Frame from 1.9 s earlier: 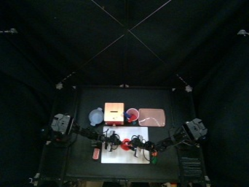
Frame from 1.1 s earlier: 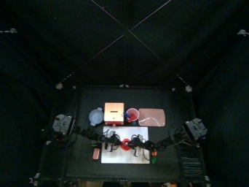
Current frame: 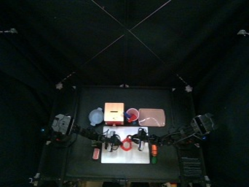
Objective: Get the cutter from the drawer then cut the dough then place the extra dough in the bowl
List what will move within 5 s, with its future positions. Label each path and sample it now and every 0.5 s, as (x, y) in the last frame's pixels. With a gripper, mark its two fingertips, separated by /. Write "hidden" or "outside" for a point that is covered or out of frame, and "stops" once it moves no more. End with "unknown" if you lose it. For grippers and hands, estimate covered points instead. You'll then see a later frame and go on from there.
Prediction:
red dough ring: (126, 144) (126, 144) (126, 144) (126, 144) (126, 144) (126, 144) (126, 144) (118, 136) (107, 125) (99, 118) (96, 116)
round red dough cutter: (130, 138) (135, 139) (137, 139) stops
left gripper: (123, 144)/(123, 143) (123, 145)/(124, 142) (125, 146)/(126, 141) (126, 146)/(127, 141) (126, 146)/(127, 141) (126, 144)/(126, 141) (125, 142)/(126, 141) (117, 134)/(117, 133) (106, 124)/(106, 122) (98, 117)/(98, 116) (94, 117)/(94, 116)
right gripper: (129, 138)/(129, 136) (135, 139)/(135, 137) (137, 139)/(137, 137) (137, 140)/(138, 138) (137, 142)/(138, 137) (137, 142)/(138, 136) stops

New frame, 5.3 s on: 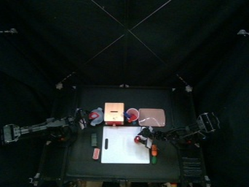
left gripper: (92, 117)/(92, 116) (92, 117)/(92, 115) (93, 117)/(92, 114) (94, 120)/(92, 112) stops

